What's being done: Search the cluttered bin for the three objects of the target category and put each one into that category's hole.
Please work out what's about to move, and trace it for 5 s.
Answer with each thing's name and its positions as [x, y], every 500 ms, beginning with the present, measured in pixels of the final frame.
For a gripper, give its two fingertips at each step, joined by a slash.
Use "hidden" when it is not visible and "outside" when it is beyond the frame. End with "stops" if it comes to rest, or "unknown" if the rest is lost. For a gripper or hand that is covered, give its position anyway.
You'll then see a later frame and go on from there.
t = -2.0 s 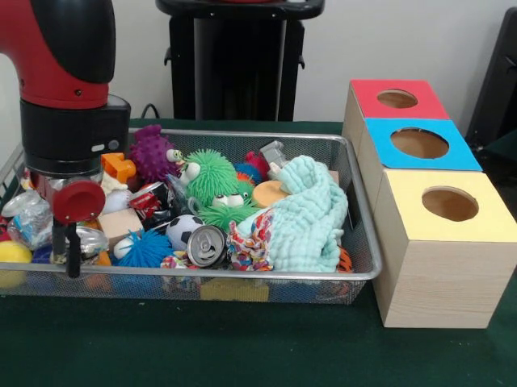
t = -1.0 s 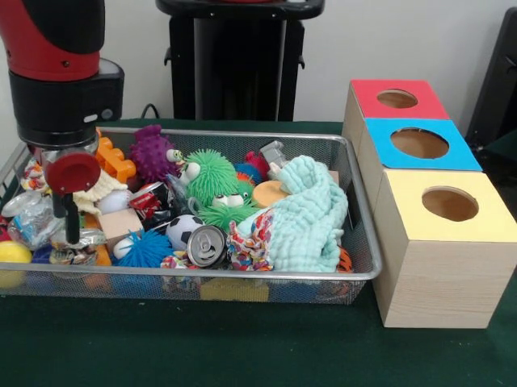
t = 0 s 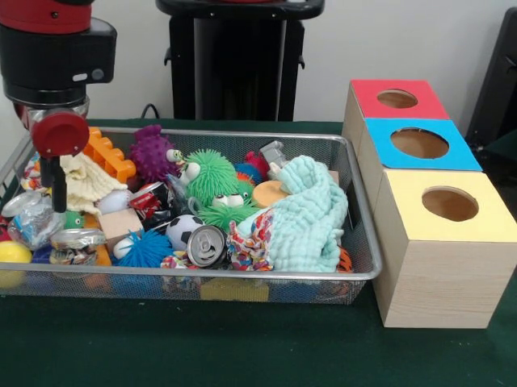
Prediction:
gripper: [52, 208]/[41, 190] [75, 203]/[63, 185] [79, 207]/[67, 189] [68, 205]/[57, 188] [51, 201]/[42, 184] [51, 192]/[40, 174] [79, 185]/[64, 166] [68, 203]/[54, 184] outside outside [4, 222]/[3, 203]

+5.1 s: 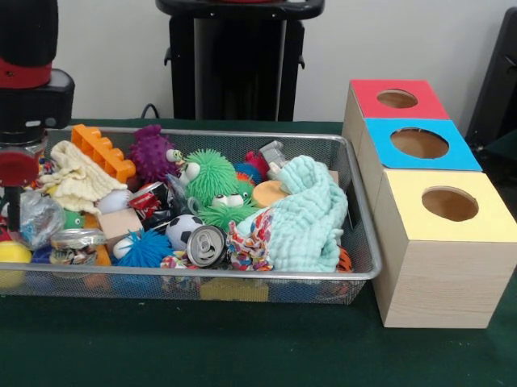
crushed clear plastic bottle: [37, 223] [48, 224] [47, 224] [49, 224] [50, 225] [48, 230] [47, 230] [48, 230] [48, 230] [48, 230] [51, 226]
gripper: [9, 225]/[8, 206] [31, 227]/[29, 208] [43, 229]/[41, 211] [46, 228]/[44, 210] [49, 230]/[47, 212] [42, 240]/[39, 221] [40, 241]/[37, 223] [40, 241]/[37, 223] [40, 235]/[38, 226] [40, 235]/[38, 226] [40, 230]/[38, 221]

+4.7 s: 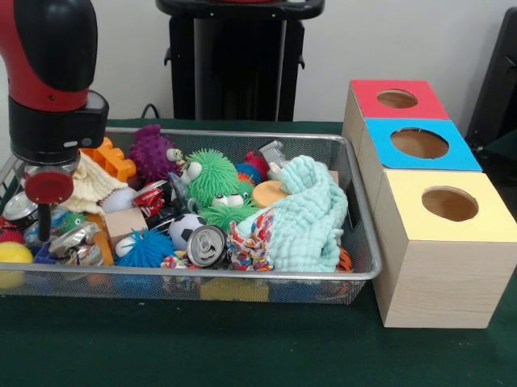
crushed clear plastic bottle: [48, 230] [53, 223] [63, 220] [73, 217] [86, 214] [100, 211] [119, 199] [155, 174] [177, 163] [198, 154] [226, 130]
crushed silver and gold can: [77, 248] [84, 248] [98, 245] [110, 244] [121, 243] [131, 242] [129, 240] [95, 237] [79, 237] stops
gripper: [39, 234]/[38, 225] [45, 225]/[43, 216] [58, 220]/[56, 210] [64, 218]/[61, 209] [77, 217]/[74, 208] [85, 211]/[82, 203] [111, 188]/[107, 180] [150, 164]/[145, 157] [170, 158]/[165, 150] [186, 148]/[181, 141] [221, 124]/[216, 116]

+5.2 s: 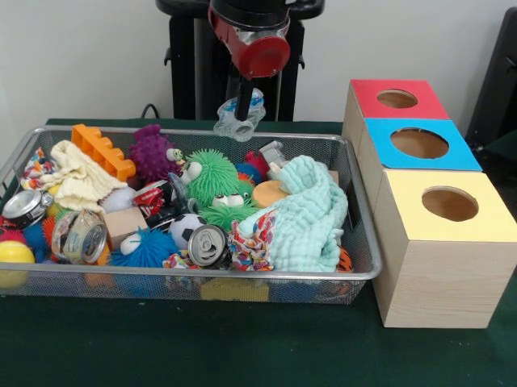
crushed clear plastic bottle: [241, 115] [249, 111] [273, 119] [303, 133] [313, 138] [322, 124] [333, 95] [355, 84] [389, 99] [406, 120] [405, 127]
gripper: [230, 113]/[225, 105] [239, 105]/[234, 97] [263, 110]/[258, 102] [294, 122]/[290, 113] [307, 130]/[302, 122] [315, 117]/[310, 108] [327, 81]/[322, 72] [347, 70]/[342, 61] [390, 85]/[385, 76] [400, 112]/[396, 102] [397, 115]/[393, 106]

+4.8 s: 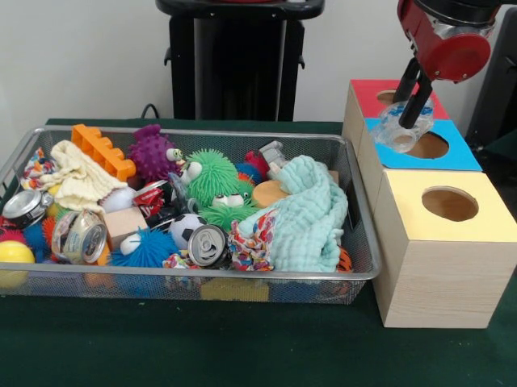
crushed clear plastic bottle: [403, 126] [406, 128] [434, 145] [453, 138] [458, 91] [431, 53] [382, 60] [365, 79] [377, 95] [391, 114] [405, 125]
gripper: [397, 115]/[393, 106] [403, 119]/[398, 109] [431, 136]/[426, 126] [451, 129]/[446, 119] [463, 69]/[458, 61] [415, 33]/[412, 25] [365, 49]/[363, 42] [356, 68]/[355, 61] [374, 89]/[372, 82] [388, 109]/[385, 101] [398, 116]/[396, 108]

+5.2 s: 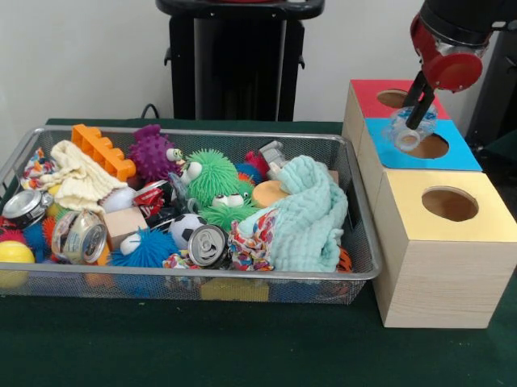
crushed clear plastic bottle: [410, 128] [448, 126] [443, 124] [421, 125] [406, 131] [418, 141] [421, 142] [423, 142] [418, 138] [393, 116] [383, 115]
gripper: [408, 118]/[405, 110] [446, 115]/[443, 107] [441, 114]/[438, 106] [408, 112]/[406, 104] [399, 122]/[398, 115] [424, 132]/[422, 125] [427, 134]/[425, 126] [430, 135]/[428, 127] [426, 129]/[424, 121] [396, 108]/[396, 101] [381, 108]/[381, 101]

